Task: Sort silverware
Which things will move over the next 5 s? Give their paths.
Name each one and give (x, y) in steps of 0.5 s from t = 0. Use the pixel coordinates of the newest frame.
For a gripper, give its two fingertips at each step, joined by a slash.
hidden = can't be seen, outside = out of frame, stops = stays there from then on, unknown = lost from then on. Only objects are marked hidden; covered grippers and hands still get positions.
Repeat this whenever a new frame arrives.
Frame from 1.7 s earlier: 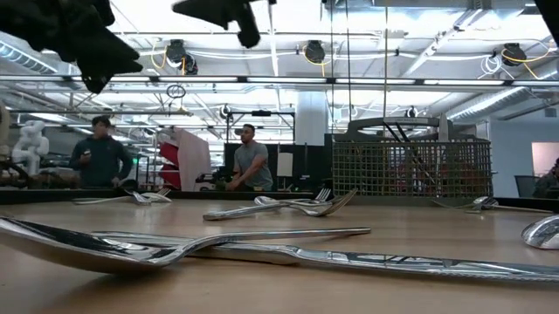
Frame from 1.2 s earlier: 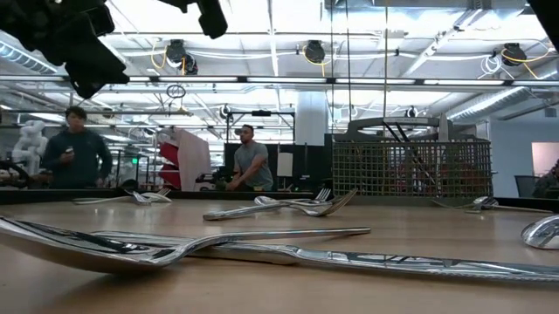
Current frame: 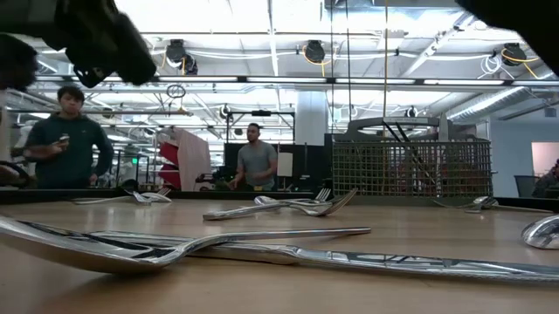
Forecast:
silver table knife: (137, 195) (137, 195) (137, 195) (137, 195) (137, 195) (137, 195) (137, 195) (137, 196) (139, 197) (145, 185) (161, 145)
robot's left gripper: (126, 66)/(120, 51) (117, 113)/(119, 104) (119, 149)/(130, 145) (123, 173)/(137, 169) (132, 181)/(145, 178) (132, 190)/(147, 187) (136, 198)/(150, 195) (131, 204)/(145, 201) (135, 203)/(139, 202) (142, 193)/(146, 192) (169, 153)/(171, 152)
robot's right gripper: outside (55, 27)/(85, 51) (181, 37)/(190, 47) (212, 49)/(214, 60) (220, 59)/(222, 69) (233, 64)/(233, 74) (248, 64)/(245, 74) (259, 65)/(255, 76) (260, 64)/(256, 75) (261, 64)/(257, 76) (260, 45)/(255, 60)

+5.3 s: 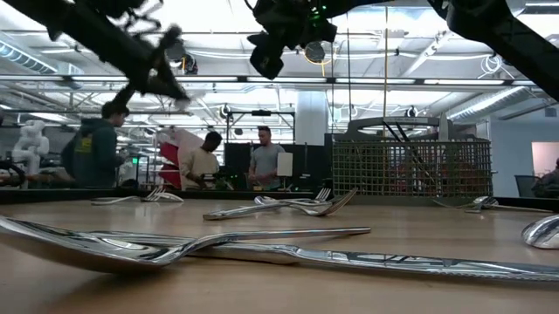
silver table knife: (179, 99) (180, 34) (180, 7) (179, 6) (183, 6) (187, 6) (189, 9) (250, 22) (333, 48) (394, 95) (416, 126)
robot's left gripper: (190, 96)/(191, 94) (185, 5)/(185, 2) (186, 0)/outside outside (185, 1)/outside (192, 5)/(192, 2) (193, 4)/(192, 1) (187, 47)/(188, 33) (174, 76)/(177, 64) (171, 82)/(176, 71) (171, 83)/(176, 71)
robot's right gripper: (257, 22)/(250, 38) outside outside outside outside outside outside (229, 4)/(229, 4) (329, 44)/(329, 44) (386, 93)/(386, 93) (408, 115)/(409, 115)

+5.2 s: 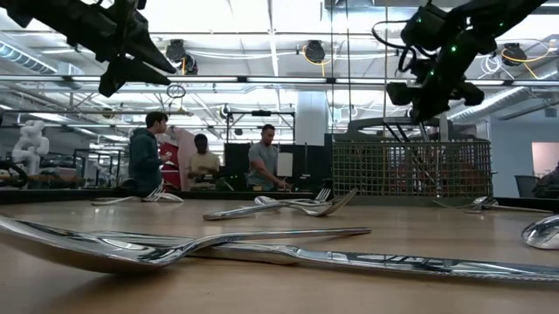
silver table knife: (425, 139) (426, 154) (434, 155) stops
robot's left gripper: (171, 83)/(176, 71) (171, 83)/(176, 71) (171, 82)/(175, 71) (171, 81)/(174, 70) (167, 69)/(165, 52) outside outside outside outside outside outside
robot's right gripper: (414, 124)/(415, 124) (415, 128)/(423, 128) (400, 86)/(409, 91) (350, 33)/(355, 45) (286, 2)/(290, 20) outside/(265, 11) outside outside outside outside outside

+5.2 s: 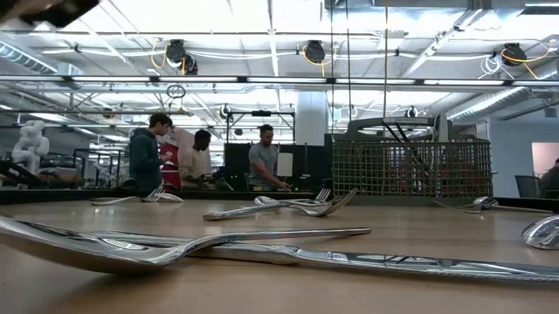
silver table knife: hidden hidden hidden hidden hidden hidden hidden hidden hidden (396, 21) (417, 65)
robot's left gripper: (35, 6)/outside outside outside outside outside outside outside outside outside outside outside
robot's right gripper: outside outside outside outside outside outside outside outside outside outside (429, 75)/(429, 75)

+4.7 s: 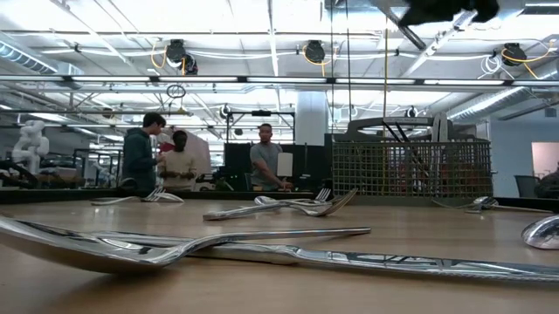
silver table knife: (396, 21) (431, 95) (433, 112) (427, 122) (425, 127) (423, 141) (421, 153) stops
robot's left gripper: outside outside outside outside outside outside outside (180, 26)/(179, 10) (174, 31)/(170, 19) (174, 63)/(163, 47) (171, 112)/(155, 98)
robot's right gripper: (402, 25)/(402, 25) (438, 101)/(438, 101) (425, 107)/(425, 107) (424, 123)/(424, 123) (422, 130)/(425, 131) (399, 100)/(406, 103) (355, 39)/(358, 45) outside outside/(299, 9) outside/(328, 48) (391, 78)/(387, 117)

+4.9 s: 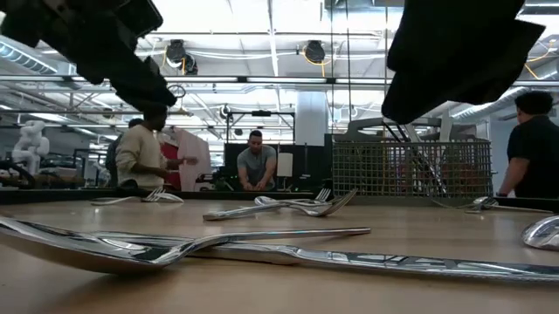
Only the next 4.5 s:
robot's left gripper: (174, 101)/(160, 86) (167, 121)/(160, 116) (141, 129)/(140, 129) (156, 93)/(155, 93) (128, 51)/(125, 49) (168, 62)/(167, 53) (177, 69)/(179, 61) stops
robot's right gripper: (389, 77)/(386, 116) (442, 111)/(425, 137) (393, 84)/(388, 105) (288, 80)/(287, 91) (266, 127)/(260, 126) (270, 163)/(258, 159) (283, 182)/(269, 177) (266, 218)/(252, 212) (282, 221)/(274, 219) (246, 187)/(244, 186)

